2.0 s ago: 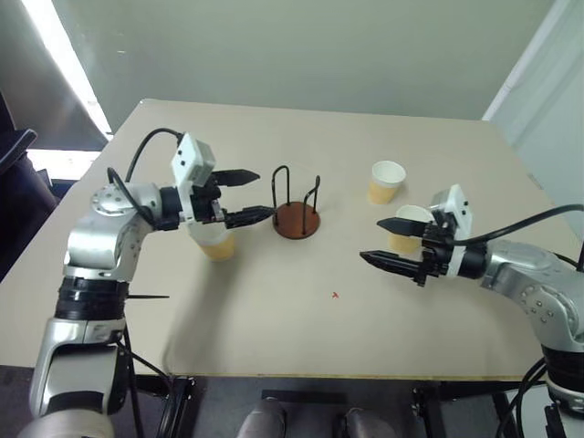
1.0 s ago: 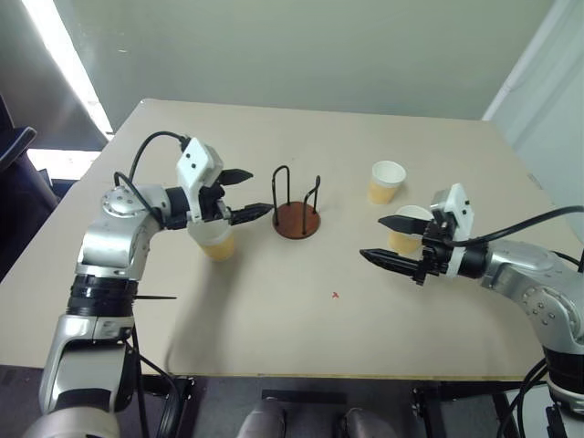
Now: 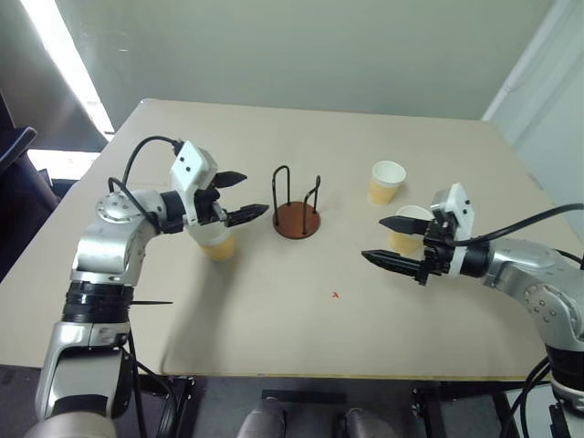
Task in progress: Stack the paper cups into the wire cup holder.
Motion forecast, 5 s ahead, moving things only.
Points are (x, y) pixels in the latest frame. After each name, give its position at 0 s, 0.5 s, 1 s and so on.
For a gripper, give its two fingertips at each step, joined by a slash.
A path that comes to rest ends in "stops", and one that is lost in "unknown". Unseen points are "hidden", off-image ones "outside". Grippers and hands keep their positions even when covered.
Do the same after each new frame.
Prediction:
wire cup holder with wooden base: (297, 207) (297, 207) (297, 207) (297, 207) (297, 207) (297, 207) (303, 209) (312, 219) (331, 246) (339, 263) (339, 269)
left gripper: (247, 177)/(269, 206) (247, 177)/(269, 206) (237, 172)/(262, 197) (255, 179)/(273, 206) (280, 183)/(296, 214) (282, 185)/(301, 212) (301, 199)/(312, 217) (318, 207)/(321, 211) (337, 237)/(340, 241) (345, 254)/(347, 265) (332, 262)/(339, 299)
right gripper: (379, 222)/(361, 253) (381, 218)/(363, 248) (382, 219)/(364, 250) (382, 221)/(364, 252) (382, 220)/(364, 251) (384, 221)/(366, 251) (386, 220)/(368, 251) (395, 219)/(377, 252) (423, 225)/(405, 260) (423, 231)/(407, 269) (422, 229)/(405, 266)

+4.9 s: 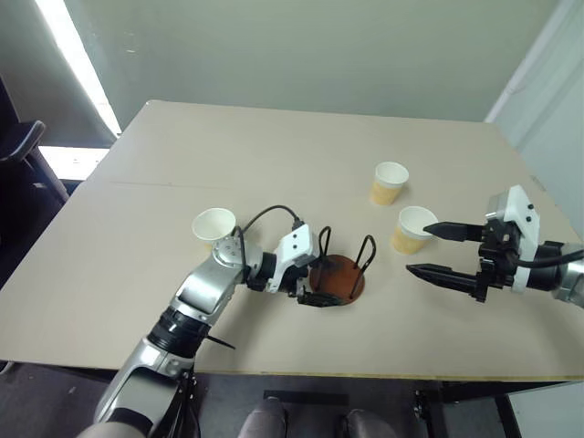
left gripper: (336, 265)/(342, 301) (317, 252)/(324, 290) (303, 238)/(309, 277) (297, 218)/(303, 259) (269, 181)/(282, 218) (256, 163)/(273, 199) stops
right gripper: (422, 229)/(405, 266) (420, 229)/(403, 266) (418, 227)/(402, 263) (421, 215)/(404, 252) (422, 188)/(402, 224) (412, 162)/(392, 199) (395, 152)/(378, 188) (392, 161)/(378, 196) (391, 167)/(381, 198) (389, 175)/(385, 198) (385, 178)/(383, 184)

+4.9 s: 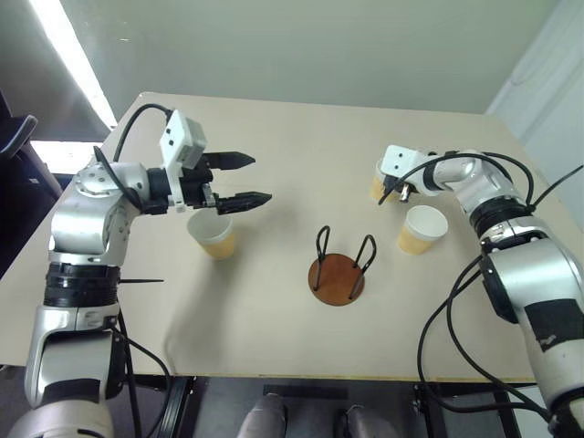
yellow and white paper cup: (388, 180) (387, 165) (386, 150) (371, 179) (360, 212) (350, 242) (341, 258) stops
yellow and white paper cup: (421, 230) (421, 230) (421, 230) (421, 230) (421, 230) hidden (421, 230) (421, 230) (421, 230) (421, 230) (396, 223)
left gripper: (256, 161)/(272, 196) (260, 161)/(274, 197) (263, 162)/(276, 198) (276, 165)/(285, 207) (285, 169)/(290, 214) (288, 169)/(292, 214) (290, 165)/(294, 212) stops
right gripper: (385, 182)/(383, 187) (384, 166)/(381, 172) (383, 151)/(379, 158) (374, 183)/(370, 192) (366, 217)/(362, 227) (355, 249)/(352, 260) (350, 191)/(349, 247) (420, 203)/(415, 249) (420, 216)/(416, 249) (420, 229)/(417, 248) (399, 232)/(395, 244)

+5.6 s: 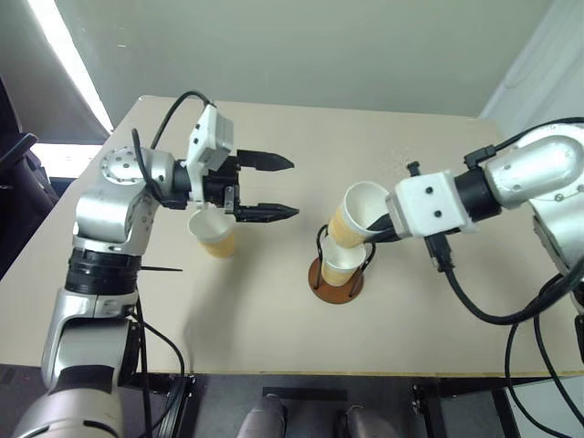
yellow and white paper cup: (360, 214) (352, 232) (344, 248) stops
yellow and white paper cup: (214, 234) (214, 234) (214, 234) (214, 234) (214, 234) (214, 234) (217, 231) (232, 217) (265, 182) (312, 171) (339, 199)
left gripper: (295, 165)/(299, 212) (295, 164)/(300, 211) (293, 161)/(299, 208) (265, 175)/(272, 221) (232, 193)/(238, 238) (220, 205)/(224, 249) (221, 219)/(225, 254) (237, 227)/(243, 238) (260, 191)/(275, 207) (298, 174)/(318, 201) (325, 199)/(341, 226)
right gripper: (367, 228)/(363, 241) (359, 246)/(357, 257) (325, 216)/(333, 251) (328, 190)/(332, 232) (341, 168)/(339, 212) (346, 170)/(344, 213) (352, 170)/(350, 213) (365, 174)/(363, 214) (395, 201)/(394, 239) (401, 211)/(401, 248) (408, 208)/(406, 245)

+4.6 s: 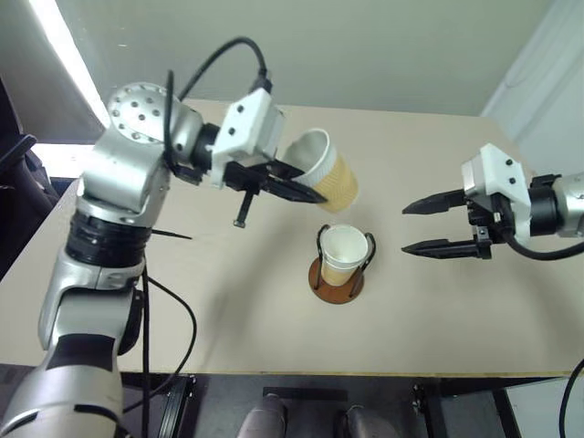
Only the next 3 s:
yellow and white paper cup: (321, 171) (343, 206) (348, 212) (347, 228) (349, 249) stops
left gripper: (306, 172)/(328, 201) (329, 206)/(344, 232) (338, 214)/(348, 237) (339, 231)/(345, 253) (362, 231)/(337, 262) (361, 152)/(352, 204) (240, 145)/(267, 164)
right gripper: (401, 212)/(401, 249) (410, 207)/(407, 245) (412, 203)/(408, 240) (412, 203)/(408, 240) (413, 203)/(409, 240) (415, 196)/(406, 228) (447, 194)/(426, 210)

